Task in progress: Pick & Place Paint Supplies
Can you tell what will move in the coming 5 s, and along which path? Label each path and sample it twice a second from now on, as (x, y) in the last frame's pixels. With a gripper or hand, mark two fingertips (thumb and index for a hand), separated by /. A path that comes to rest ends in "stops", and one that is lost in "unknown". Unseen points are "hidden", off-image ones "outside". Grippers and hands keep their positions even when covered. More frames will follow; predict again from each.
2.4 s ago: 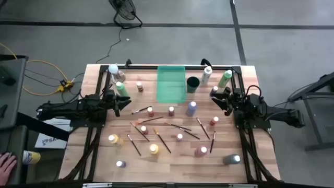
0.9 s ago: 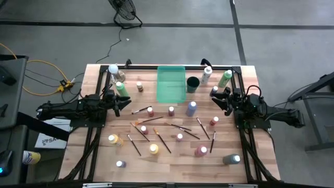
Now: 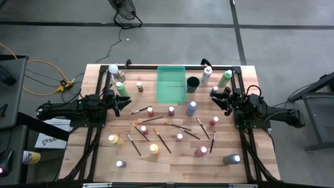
robot's right gripper: (212, 98)/(212, 94) (212, 98)/(212, 94) (211, 96)/(211, 95) (213, 92)/(216, 92) (214, 92)/(219, 91) (211, 94)/(214, 89) (213, 91)/(218, 87) (212, 89)/(218, 89) stops

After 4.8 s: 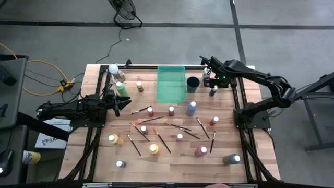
small dark blue paint bottle: (214, 91) (214, 91) (214, 91) (214, 91) (207, 84) (194, 68) (181, 67) (179, 71) stops
hand on the left: outside outside outside outside outside (209, 187)/(217, 186) (176, 185)/(188, 176) (169, 175)/(177, 166) (169, 171)/(176, 162) stops
robot's right gripper: (212, 87)/(218, 87) (211, 88)/(218, 88) (213, 89)/(218, 89) (214, 90)/(218, 90) (214, 82)/(217, 82) (196, 67)/(199, 65) (183, 66)/(185, 63) (180, 70)/(183, 68) stops

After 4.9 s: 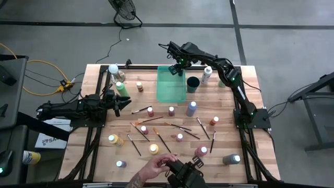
small orange-red paint bottle: (214, 121) (214, 121) (214, 121) (214, 121) (214, 121) (214, 121) (214, 121) (214, 121) (214, 120) (211, 109) (202, 91)
robot's right gripper: (180, 71)/(184, 69) (181, 69)/(187, 66) (189, 75)/(195, 70) (206, 96)/(210, 90) (218, 112)/(224, 108) (212, 116)/(219, 113) (212, 120)/(220, 117) (212, 121)/(218, 119) (213, 121)/(217, 119) (216, 110)/(219, 108) (206, 89)/(209, 87)

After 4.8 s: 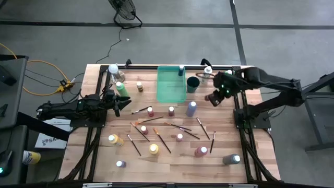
small orange-red paint bottle: (209, 97) (192, 83) (178, 73) (178, 75) hidden hidden hidden hidden hidden hidden hidden
hand on the left: outside outside (180, 186)/(186, 183) (180, 179)/(183, 174) (178, 175)/(181, 171) (177, 173)/(180, 168) (176, 172)/(179, 167) (176, 172)/(179, 167) (176, 171)/(179, 167) (177, 171)/(180, 167) (179, 173)/(182, 169)
robot's right gripper: (213, 97)/(215, 95) (194, 78)/(197, 76) (180, 75)/(183, 74) (180, 76)/(183, 74) (182, 75)/(184, 71) (183, 76)/(184, 72) (183, 77)/(184, 73) (183, 77)/(184, 73) (182, 77)/(184, 73) (182, 77)/(184, 74) (182, 77)/(185, 71)

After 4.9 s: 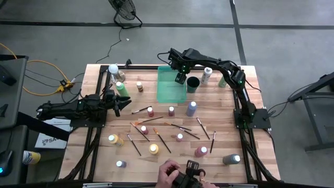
large white paint bottle: (206, 75) (206, 75) (206, 75) (206, 75) (206, 75) (206, 75) (207, 75) (207, 71) (198, 66) (182, 80) (182, 86)
hand on the left: (177, 171)/(180, 167) (184, 177)/(190, 178) (192, 182)/(200, 186) (205, 174)/(209, 173) (215, 166)/(217, 162) (217, 163)/(218, 159) (220, 163)/(221, 160) (225, 172)/(228, 169) (229, 187)/(235, 186) outside outside
robot's right gripper: (182, 77)/(185, 71) (183, 78)/(186, 72) (192, 78)/(198, 74) (204, 69)/(212, 66) (206, 70)/(214, 67) (205, 71)/(212, 69) (207, 70)/(211, 69) (211, 67)/(214, 66) (202, 61)/(205, 59) (185, 78)/(186, 74) (183, 83)/(183, 79)

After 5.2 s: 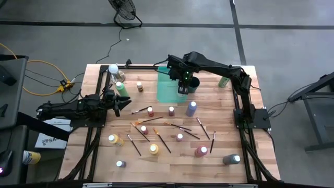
robot's right gripper: (183, 85)/(184, 82) (183, 91)/(184, 87) (181, 91)/(182, 87) (182, 90)/(183, 87) (182, 92)/(185, 85) (183, 89)/(187, 80) (194, 95)/(196, 85) (206, 109)/(212, 101) (191, 134)/(190, 123) (181, 141)/(180, 130) (181, 141)/(180, 131)

